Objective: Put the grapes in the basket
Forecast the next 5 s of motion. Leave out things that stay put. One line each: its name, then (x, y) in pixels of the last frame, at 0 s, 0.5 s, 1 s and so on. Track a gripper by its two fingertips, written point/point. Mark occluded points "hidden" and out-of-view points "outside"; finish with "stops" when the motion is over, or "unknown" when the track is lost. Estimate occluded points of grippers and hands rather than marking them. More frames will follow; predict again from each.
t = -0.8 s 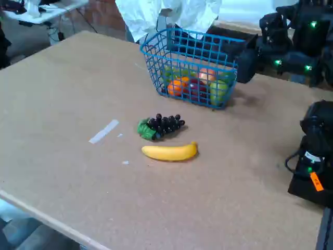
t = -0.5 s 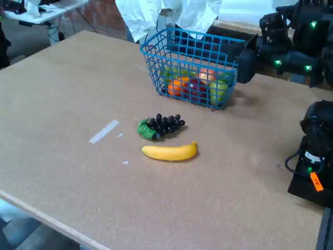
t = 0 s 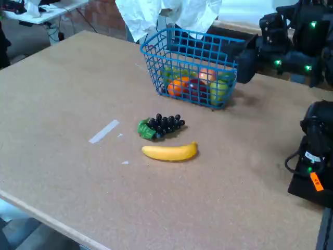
gripper: (221, 47)/(221, 47) (221, 46)/(221, 46) (221, 46)/(221, 46) (221, 35)/(221, 35) (202, 19)/(202, 19) (168, 20)/(168, 20) (164, 65)/(165, 65) (155, 93)/(161, 84) (163, 108)/(169, 98) (173, 122)/(177, 112) (172, 121)/(174, 109)

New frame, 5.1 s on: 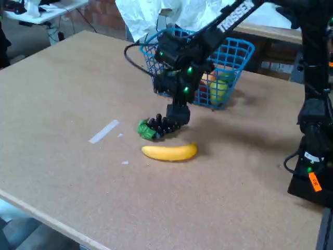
dark grape bunch with green leaf: (161, 127) (156, 124) (152, 122) (150, 121) (137, 70) (161, 10) (192, 27) (212, 44) (216, 60) (216, 73) (216, 84)
gripper: (171, 122)/(173, 111) (161, 129)/(164, 118) (156, 119)/(156, 117) (151, 113)/(152, 111) (141, 59)/(142, 57) outside outside (219, 33)/(222, 32) (216, 44)/(220, 42) (210, 40)/(224, 34) (209, 39)/(224, 33)

